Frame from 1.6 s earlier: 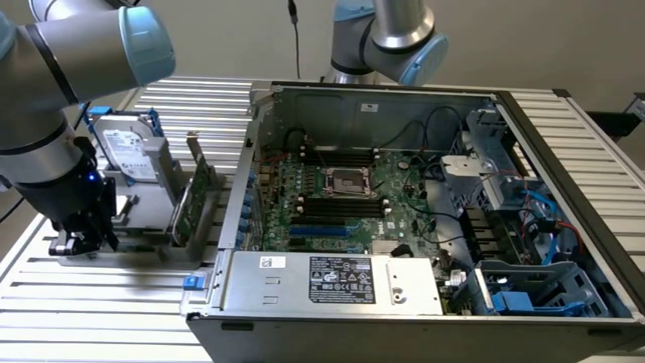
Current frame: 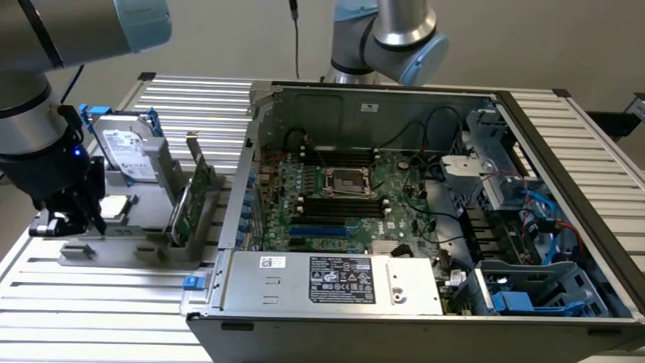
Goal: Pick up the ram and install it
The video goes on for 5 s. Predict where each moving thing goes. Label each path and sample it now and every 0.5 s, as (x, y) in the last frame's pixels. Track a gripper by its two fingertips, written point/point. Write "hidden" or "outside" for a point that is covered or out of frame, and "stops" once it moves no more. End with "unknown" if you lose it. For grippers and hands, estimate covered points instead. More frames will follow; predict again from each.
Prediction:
green RAM stick: (96, 230) (93, 225) (96, 219) (100, 211) (105, 201) (115, 187) (125, 174) (135, 160) (145, 147) (164, 144) (184, 144)
gripper: (97, 230)/(96, 233) (96, 225)/(94, 228) (97, 219)/(96, 222) (100, 210)/(99, 213) (106, 199)/(105, 202) (117, 187)/(115, 190) (128, 174)/(126, 176) (139, 159)/(137, 162) (151, 144)/(150, 146) (171, 142)/(170, 145) (192, 142)/(191, 145)

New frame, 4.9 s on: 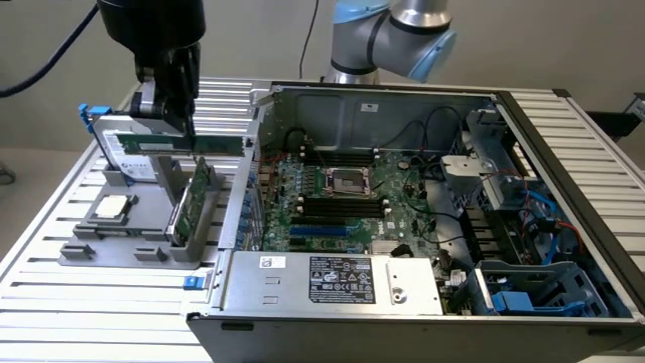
green RAM stick: (180, 144) (202, 144) (223, 143) (243, 143) (264, 144) (285, 145) (300, 146) (314, 147) (328, 148) (342, 149) (352, 150)
gripper: (188, 142)/(187, 145) (209, 142)/(208, 145) (229, 142)/(229, 144) (250, 142)/(250, 144) (270, 142)/(270, 144) (290, 143)/(290, 146) (310, 146)/(310, 148) (328, 145)/(328, 147) (338, 145)/(338, 147) (347, 148)/(347, 150) (355, 149)/(355, 151)

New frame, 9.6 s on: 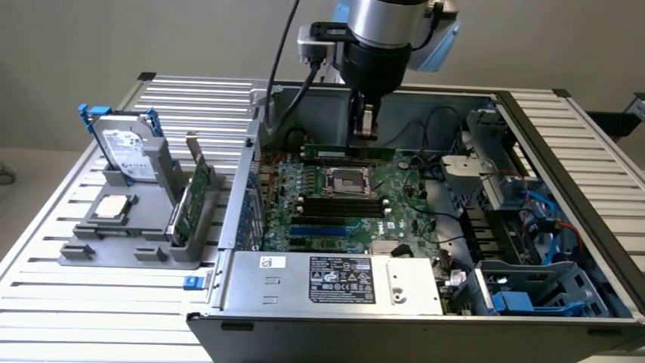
green RAM stick: (349, 153) (349, 158) (348, 164) (348, 170) (347, 177) (346, 182) (346, 187) (345, 191) (345, 195) (345, 198) (345, 201)
gripper: (351, 151)/(352, 153) (350, 156)/(351, 158) (350, 162)/(350, 164) (350, 169)/(350, 171) (349, 175)/(349, 177) (349, 180)/(349, 182) (348, 184)/(348, 186) (348, 189)/(348, 190) (348, 192)/(348, 194) (347, 196)/(347, 198) (347, 200)/(347, 202)

